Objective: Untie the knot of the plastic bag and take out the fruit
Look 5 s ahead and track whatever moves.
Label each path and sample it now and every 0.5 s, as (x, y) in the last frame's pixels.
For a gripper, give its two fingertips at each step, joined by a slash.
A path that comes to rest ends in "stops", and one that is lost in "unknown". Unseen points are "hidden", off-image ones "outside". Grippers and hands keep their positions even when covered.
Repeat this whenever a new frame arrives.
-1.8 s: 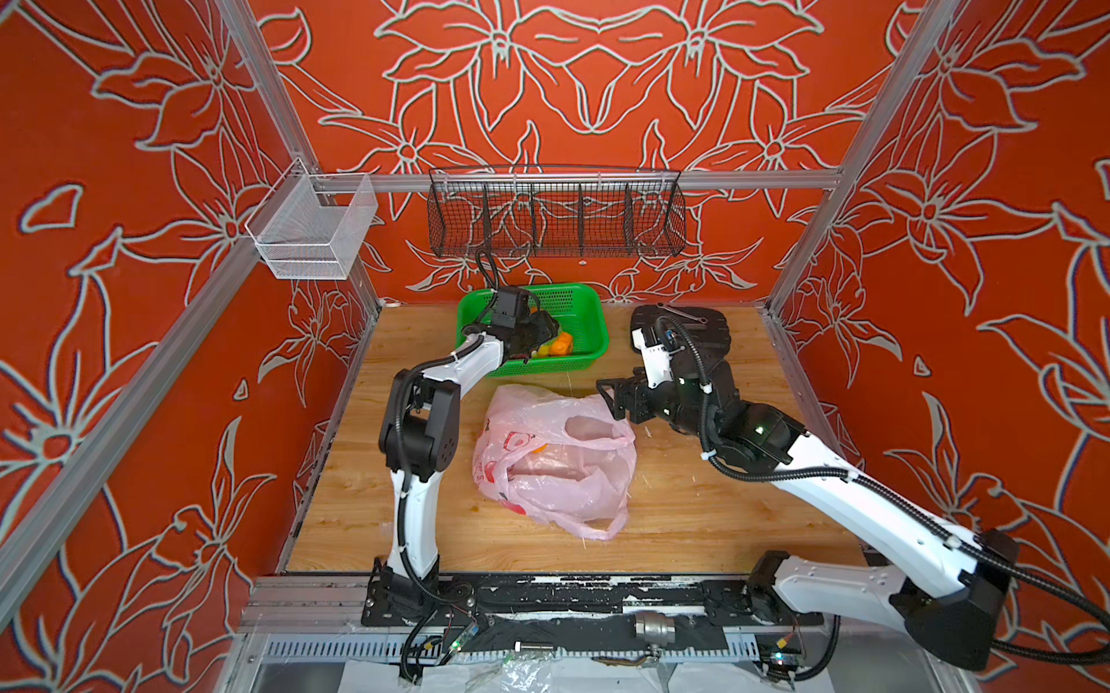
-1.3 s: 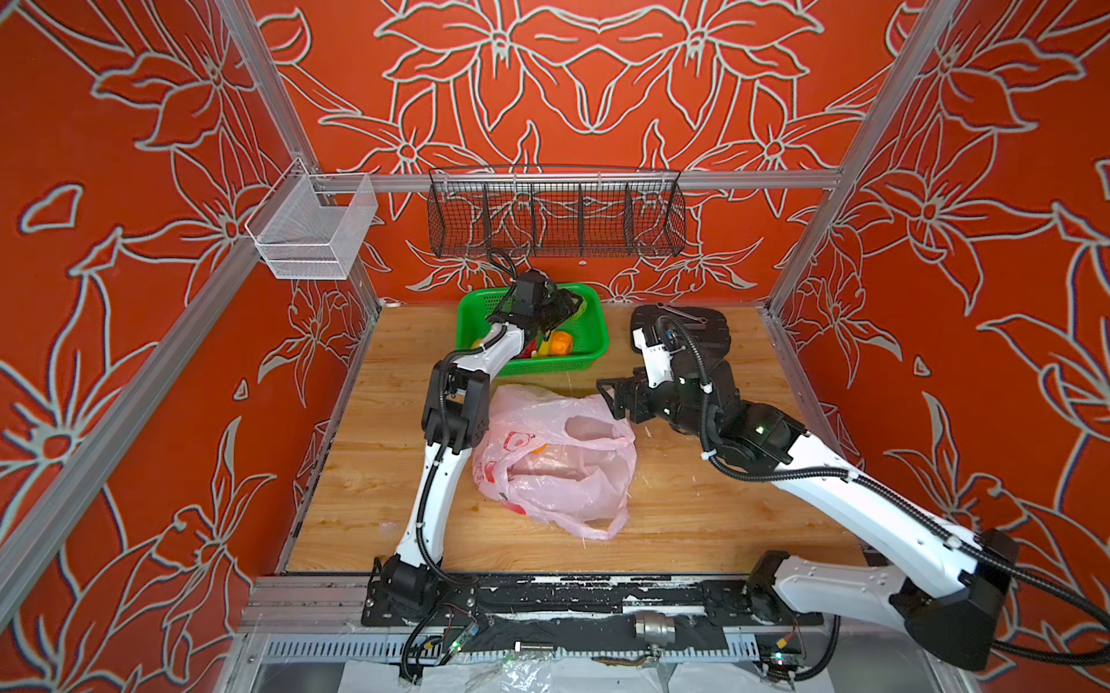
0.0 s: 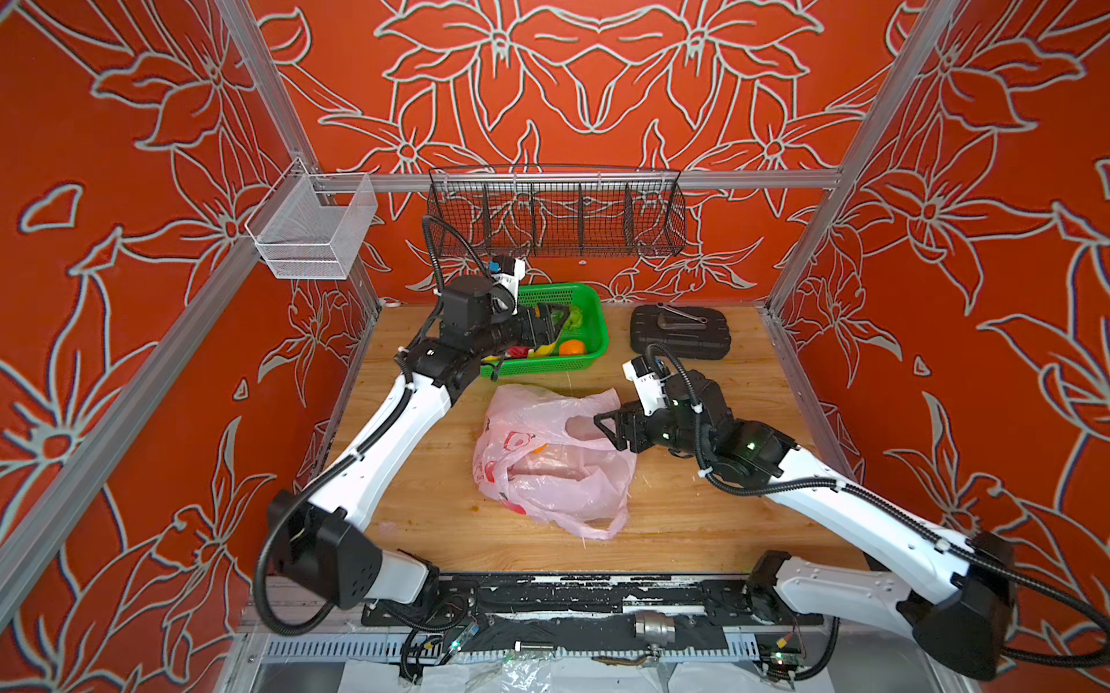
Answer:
pink plastic bag: (555, 459) (555, 460) (557, 461) (560, 462) (557, 465) (551, 445) (544, 428) (539, 428) (542, 435) (549, 429) (555, 426)
orange: hidden hidden hidden hidden (536, 440) (525, 435) (519, 426) (520, 423) hidden (529, 424) (527, 418)
robot's left gripper: (537, 313)/(569, 313) (524, 402)/(557, 429) (536, 409)/(537, 410) (533, 395)/(534, 395) (512, 403)/(518, 404) (494, 415)/(501, 414) (478, 429)/(502, 426) (452, 401)/(475, 388) (480, 419)/(485, 416) (489, 434)/(490, 433) (501, 436)/(502, 436)
robot's right gripper: (595, 419)/(621, 409) (594, 442)/(617, 431) (557, 483)/(571, 471) (559, 529)/(565, 521) (554, 459)/(569, 449) (529, 445)/(548, 440) (514, 428)/(540, 425) (518, 438)/(540, 433) (510, 467)/(532, 450) (524, 437)/(549, 421) (514, 437)/(536, 411)

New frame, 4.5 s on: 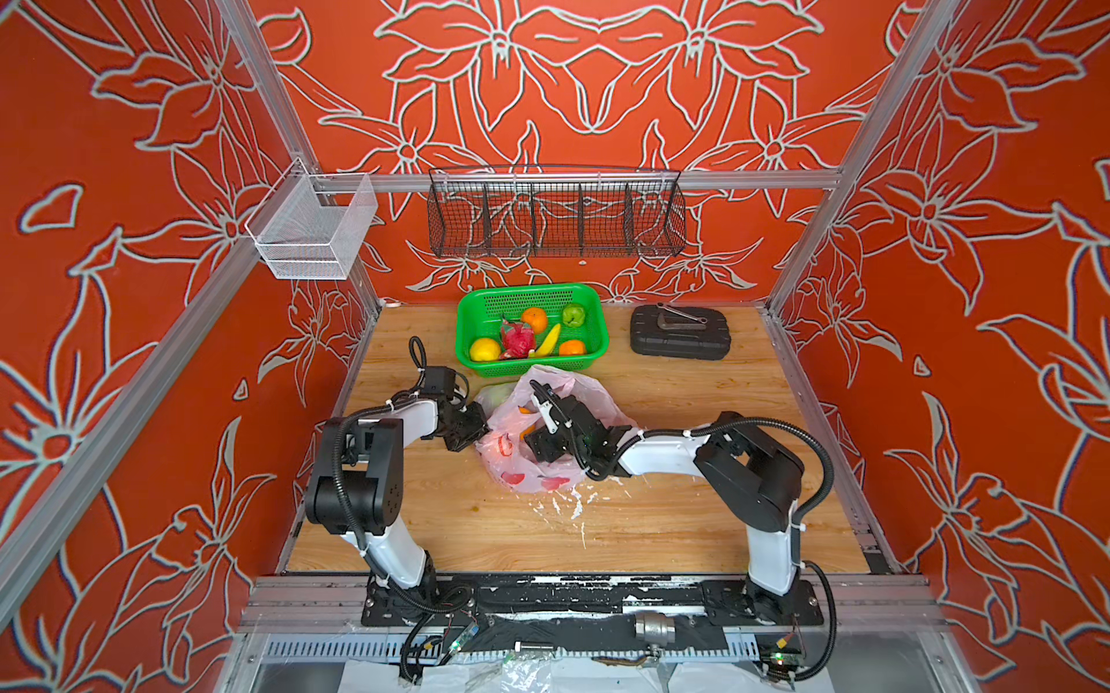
pink plastic bag: (548, 430) (555, 426) (558, 428) (556, 437) (556, 445) (567, 448) (575, 450) stops
orange: (529, 424) (527, 418) hidden (565, 449) (573, 451) (580, 452) (586, 437) (575, 354) (554, 339) (549, 346) (553, 348)
orange: (501, 445) (506, 449) (512, 459) (509, 455) (512, 453) (522, 456) (528, 459) (529, 459) (529, 459) (529, 459) hidden
yellow-green fruit: (496, 398) (498, 400) (505, 402) (509, 403) (515, 405) (523, 407) stops
robot's left gripper: (488, 433)/(489, 433) (500, 436)/(501, 436) (509, 438)/(510, 438) (493, 435)/(493, 435) (492, 435)/(493, 435) (498, 436)/(499, 435) (490, 426)/(503, 422) (491, 393)/(516, 394) (482, 400)/(519, 410) (478, 410)/(516, 419) (527, 417)/(566, 436)
robot's right gripper: (525, 438)/(550, 422) (516, 438)/(537, 412) (512, 432)/(525, 418) (548, 445)/(566, 430) (563, 457)/(579, 441) (576, 454)/(592, 441) (576, 438)/(591, 429) (572, 334)/(593, 327) (539, 331)/(559, 326) (534, 339)/(563, 331) (571, 313)/(608, 301)

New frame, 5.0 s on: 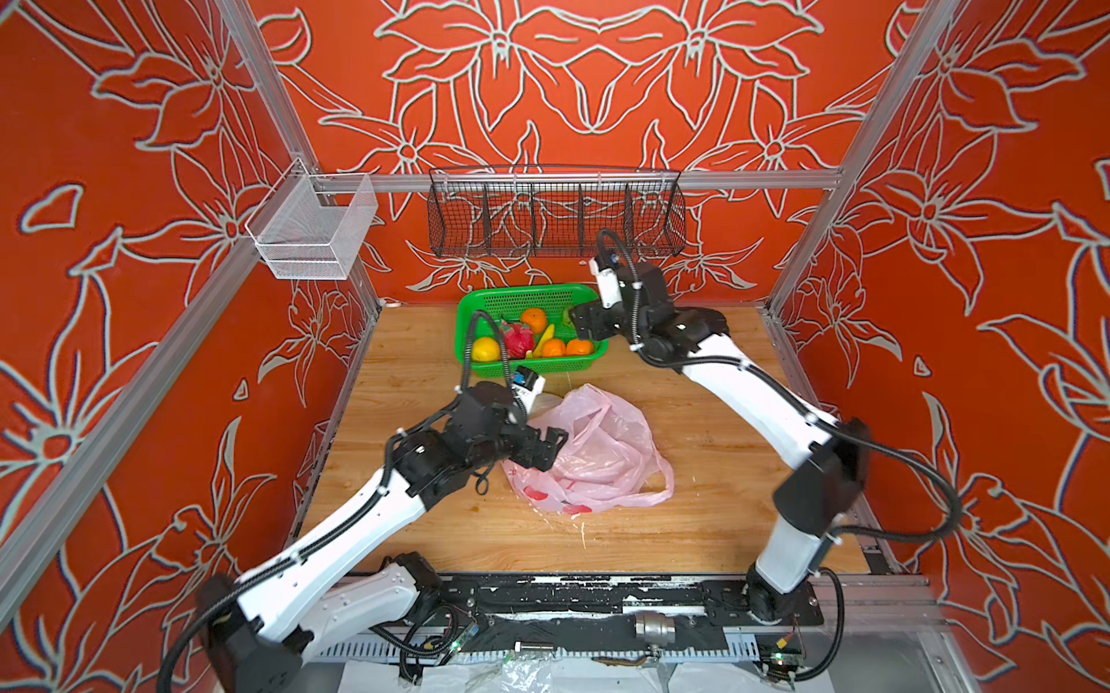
pink plastic bag: (581, 450) (579, 450) (578, 447) (583, 442) (577, 443) (576, 449) (558, 451) (548, 451) (541, 449) (543, 444) (548, 442)
orange: hidden hidden hidden hidden hidden (522, 457) (514, 463) (507, 461) (508, 453) (532, 455) (570, 426)
yellow-green fruit: (529, 407) (529, 407) (525, 405) hidden hidden hidden (505, 412) (496, 410) (492, 408) stops
robot's left gripper: (527, 417)/(566, 436) (569, 420)/(600, 451) (562, 425)/(573, 438) (563, 409)/(564, 409) (543, 405)/(544, 406) (514, 437)/(515, 437) (485, 454)/(492, 454) (479, 459)/(482, 459) (479, 460)/(481, 459) (484, 440)/(486, 440) (493, 439)/(495, 439)
robot's right gripper: (571, 313)/(608, 301) (642, 377)/(685, 370) (653, 379)/(694, 374) (625, 421)/(650, 409) (563, 460)/(583, 446) (531, 440)/(553, 432) (518, 454)/(539, 444) (491, 458)/(515, 443) (493, 457)/(512, 447) (521, 463)/(537, 453) (560, 451)/(575, 437)

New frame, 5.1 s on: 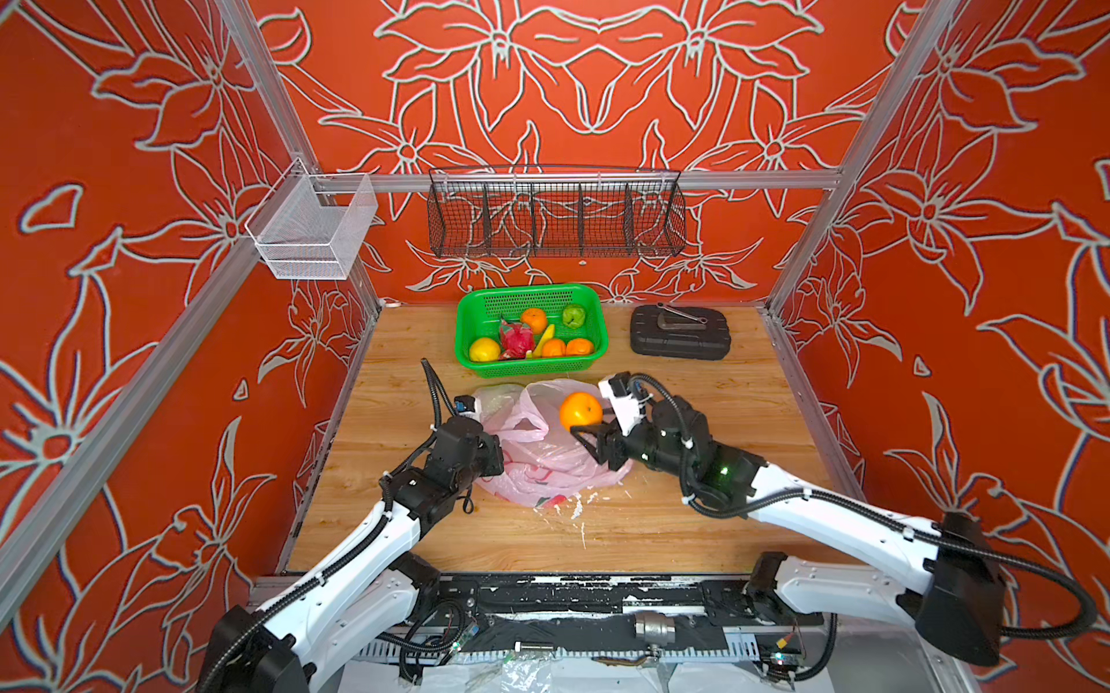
orange: (581, 412) (584, 340) (570, 323) (569, 326) stops
robot's left gripper: (494, 441)/(496, 441) (483, 432)/(512, 433) (477, 404)/(517, 409) (496, 412)/(534, 423) (515, 424)/(548, 453) (511, 416)/(525, 425) (514, 413)/(518, 415) (505, 410)/(535, 423) (462, 371)/(491, 367) (463, 406)/(487, 396) (486, 399)/(491, 397)
robot's right gripper: (572, 427)/(589, 414) (567, 344)/(588, 340) (560, 329)/(580, 329) (554, 330)/(579, 331) (566, 320)/(595, 321) (592, 377)/(619, 372) (528, 435)/(551, 431) (504, 415)/(526, 421) (514, 405)/(535, 414) (512, 405)/(532, 414) (503, 408)/(524, 416)

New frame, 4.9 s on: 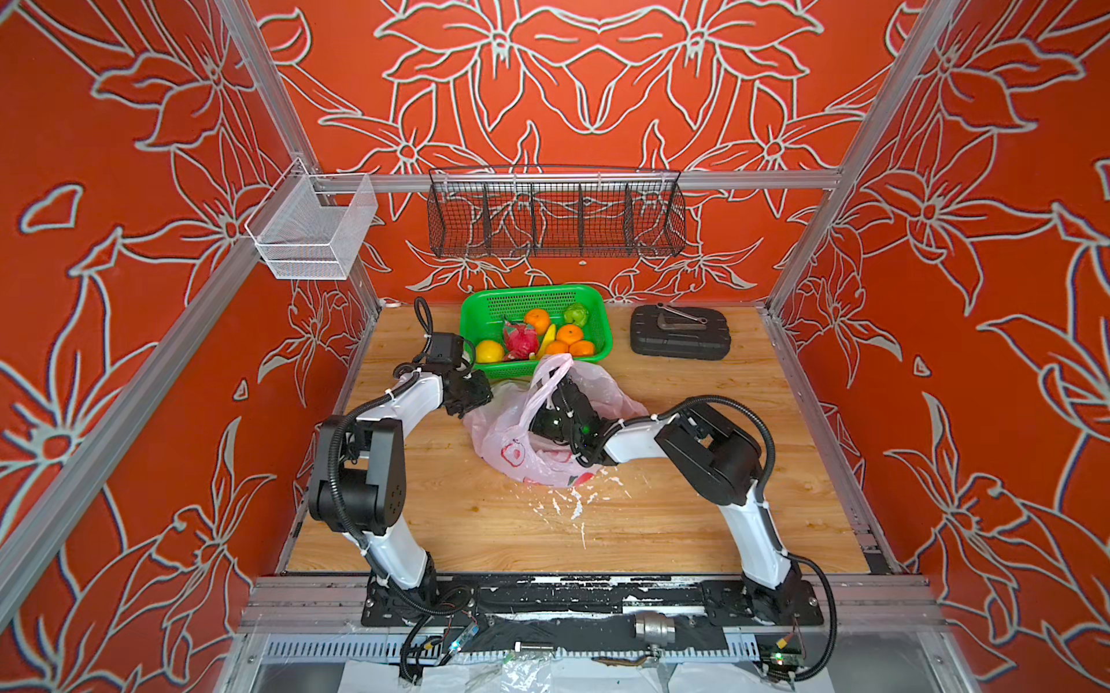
pink plastic bag: (550, 424) (563, 411) (565, 414) (568, 430) (567, 435) (578, 457) (593, 466) (607, 454) (617, 434) (627, 429) (639, 434)
yellow-green fruit: (505, 398) hidden hidden hidden hidden (539, 430) (560, 433) hidden hidden hidden hidden
robot's left gripper: (481, 401)/(492, 396) (495, 425)/(496, 425) (501, 436)/(502, 436) (495, 440)/(496, 440) (497, 442)/(498, 442) (523, 426)/(523, 426) (542, 427)/(543, 427) (544, 428)/(544, 428) (547, 430)/(548, 430) (560, 448)/(561, 449) (539, 431)/(562, 437)
robot's right gripper: (505, 409)/(525, 417) (501, 404)/(525, 410) (501, 411)/(516, 413) (533, 417)/(546, 419) (550, 419)/(563, 420) (521, 456)/(540, 448) (547, 440)/(573, 436) (563, 428)/(584, 438) (554, 416)/(571, 429) (560, 420)/(571, 426) (576, 430)/(587, 435)

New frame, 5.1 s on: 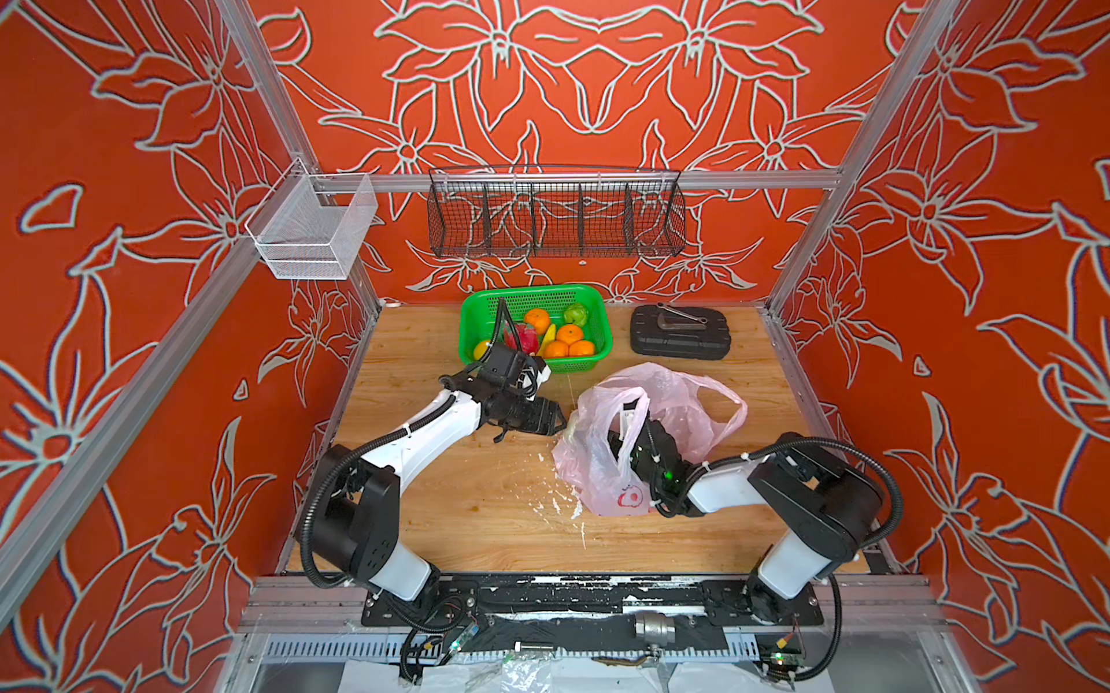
pink plastic bag: (642, 435) (633, 440) (626, 447) (623, 445) (620, 442) (617, 439) (615, 435) (609, 444) (612, 444) (621, 437) (633, 445)
robot's left gripper: (538, 422)/(567, 425) (562, 428)/(578, 423) (571, 430)/(572, 430) (573, 431)/(574, 431) (574, 417)/(575, 416) (576, 413)/(577, 413) (559, 425)/(564, 424) (533, 437)/(552, 432) (539, 480)/(545, 478) (555, 470)/(556, 470) (557, 455)/(558, 455)
robot's right gripper: (576, 434)/(587, 437) (572, 444)/(582, 444) (578, 442)/(593, 446) (573, 445)/(588, 450) (563, 450)/(580, 455) (568, 450)/(576, 453) (590, 439)/(601, 441) (584, 453)/(601, 452) (573, 461)/(594, 462) (566, 453)/(580, 457) (593, 453)/(608, 456)

